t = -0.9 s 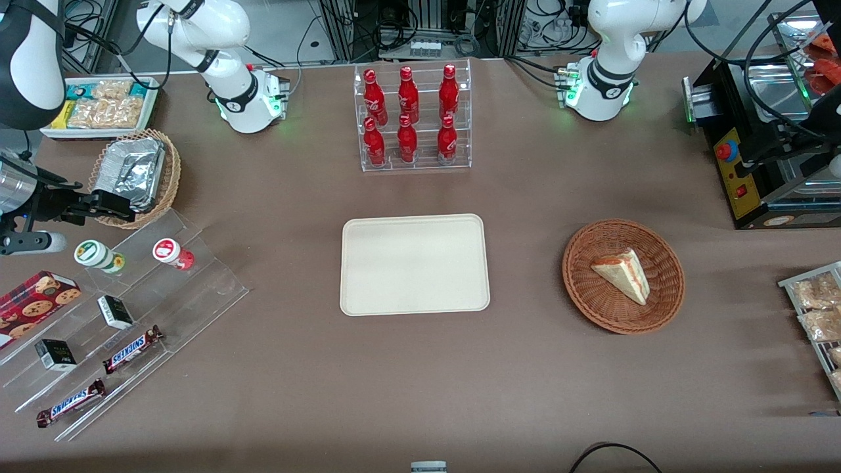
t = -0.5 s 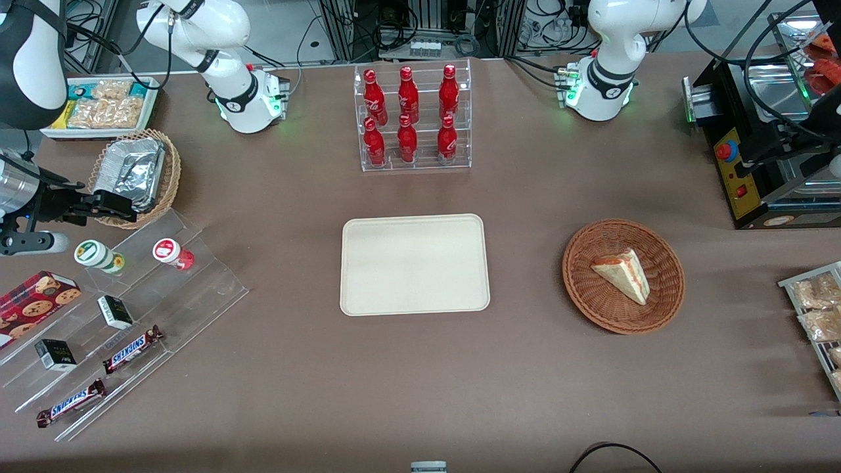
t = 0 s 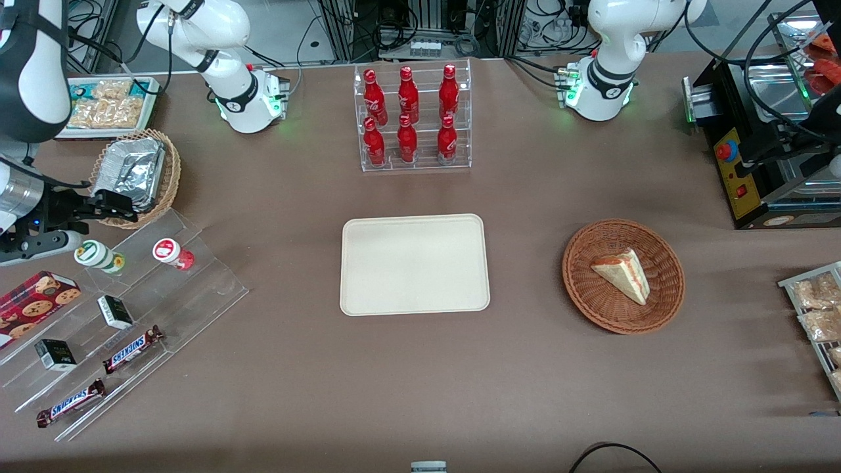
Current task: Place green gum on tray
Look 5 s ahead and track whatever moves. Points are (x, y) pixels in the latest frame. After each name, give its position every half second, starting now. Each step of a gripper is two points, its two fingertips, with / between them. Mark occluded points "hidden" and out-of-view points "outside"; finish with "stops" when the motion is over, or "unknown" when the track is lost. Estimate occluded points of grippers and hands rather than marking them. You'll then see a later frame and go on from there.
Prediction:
green gum container: (99, 256) (99, 256) (99, 256) (99, 256) (99, 256) (98, 257) (96, 259) (143, 260) (197, 262) (269, 267) (342, 271)
gripper: (90, 230)/(136, 219) (65, 248)/(103, 221) (62, 260)/(97, 229) (65, 262)/(99, 232) (70, 264)/(103, 235) (78, 268)/(109, 241) (85, 267)/(105, 249) (101, 269)/(123, 251) (169, 266)/(193, 253) (254, 267)/(278, 260) (332, 268)/(355, 266)

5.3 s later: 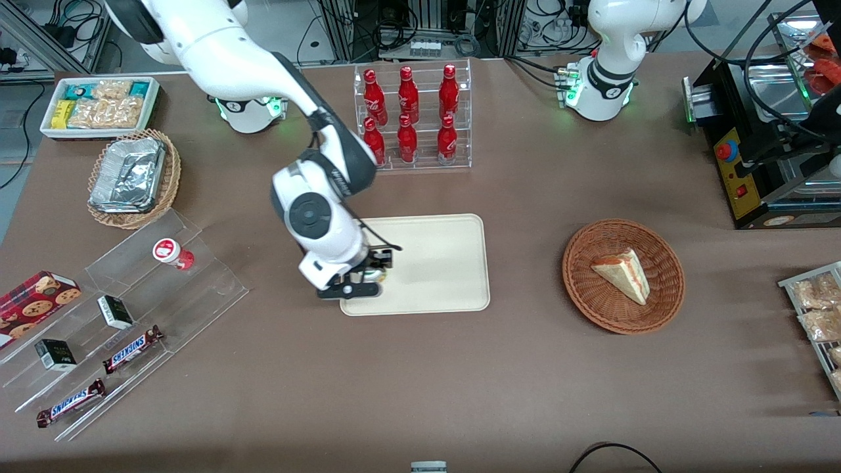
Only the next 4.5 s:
green gum container: (372, 272) (400, 269) stops
gripper: (361, 270)/(384, 268) (393, 263)/(415, 262) (394, 267)/(416, 267) (391, 270)/(420, 269) (387, 270)/(422, 268) (370, 253)/(408, 249) (318, 256)/(359, 249) (245, 263)/(288, 255) (185, 265)/(228, 262) (127, 252)/(171, 247)

